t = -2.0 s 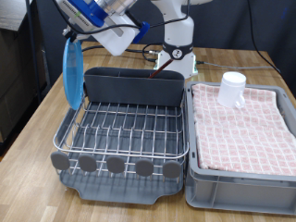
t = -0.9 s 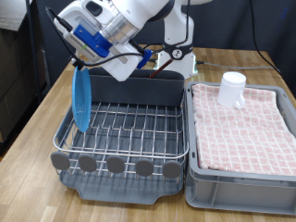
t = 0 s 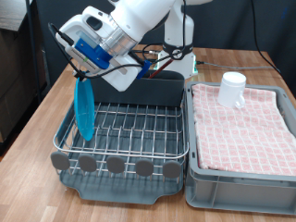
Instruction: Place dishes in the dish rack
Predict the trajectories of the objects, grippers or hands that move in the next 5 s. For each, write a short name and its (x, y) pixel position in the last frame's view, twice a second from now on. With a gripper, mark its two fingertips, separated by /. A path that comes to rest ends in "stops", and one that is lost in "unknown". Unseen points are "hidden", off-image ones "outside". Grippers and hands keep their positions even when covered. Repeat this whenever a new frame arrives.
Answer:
blue plate: (84, 108) (87, 110) (85, 112) (84, 114) (82, 117) stops
gripper: (77, 77)/(77, 78) (80, 80)/(81, 81) (78, 79)/(85, 84) (74, 74)/(99, 88) (76, 64)/(109, 75) (78, 43)/(113, 53) (81, 37)/(117, 46) (126, 40)/(161, 41) (148, 40)/(183, 40) (193, 43)/(225, 38) (231, 46)/(264, 43)

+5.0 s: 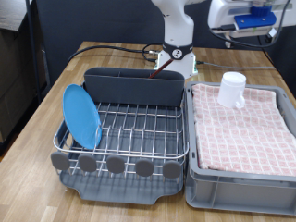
white mug: (232, 90) (232, 90) (232, 90) (232, 90) (232, 90) (232, 90) (232, 90) (233, 90) (234, 89) (237, 86) (242, 78)
gripper: (231, 46)/(264, 43) (238, 50)/(269, 47) (238, 51)/(268, 50) (234, 73)/(263, 72) (232, 87)/(260, 86) (233, 93)/(260, 91) (231, 98)/(257, 96) (228, 100)/(254, 98) (235, 99)/(245, 99) (240, 96)/(242, 96) (246, 87)/(249, 87)

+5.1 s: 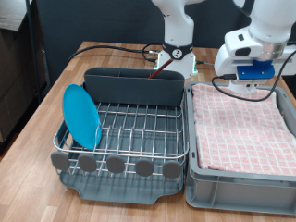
white mug: (243, 77) (236, 73) (221, 77) (207, 84) (198, 85) (188, 95) (185, 117) (177, 136) (171, 149) (171, 158) (171, 165)
gripper: (247, 84)/(250, 84) (245, 76)/(248, 76) (227, 82)/(230, 82) (206, 89)/(209, 89) (201, 90)/(205, 91) (190, 102)/(194, 102) (186, 123)/(190, 124) (177, 142)/(181, 142) (171, 155)/(175, 155) (170, 165)/(173, 166) (169, 171)/(173, 172)

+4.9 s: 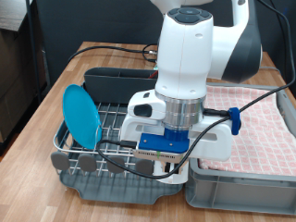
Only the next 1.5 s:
white mug: (171, 164) (171, 169) (171, 175) (172, 180)
gripper: (169, 171)/(173, 172) (162, 171)/(180, 174) (160, 155)/(201, 157) (158, 134)/(205, 137)

